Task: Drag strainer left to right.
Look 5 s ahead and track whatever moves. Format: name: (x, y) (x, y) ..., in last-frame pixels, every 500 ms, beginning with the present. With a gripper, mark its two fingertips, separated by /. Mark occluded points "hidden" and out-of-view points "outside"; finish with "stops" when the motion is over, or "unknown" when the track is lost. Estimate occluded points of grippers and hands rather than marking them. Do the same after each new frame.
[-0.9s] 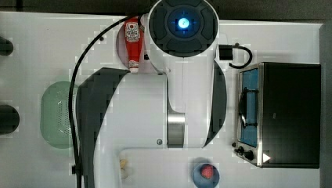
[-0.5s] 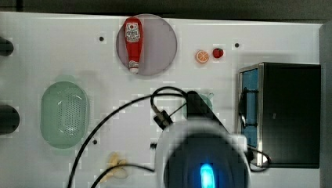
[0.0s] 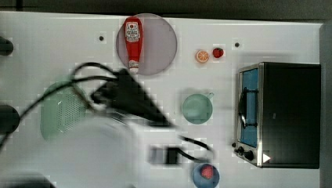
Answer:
green oval strainer: (65, 115) (65, 115) (65, 115) (65, 115) (66, 115) (69, 115) (75, 115) (95, 110) (119, 110) (137, 111) (151, 110)
gripper: (143, 124)/(115, 92) (68, 136)/(50, 111) (61, 133)/(55, 108) (68, 123)/(66, 99) (89, 128)/(90, 107) (81, 128)/(80, 106) (92, 123)/(92, 103) (112, 117)/(115, 97) (135, 117)/(137, 96) (152, 118)/(154, 97) (167, 116)/(167, 95)

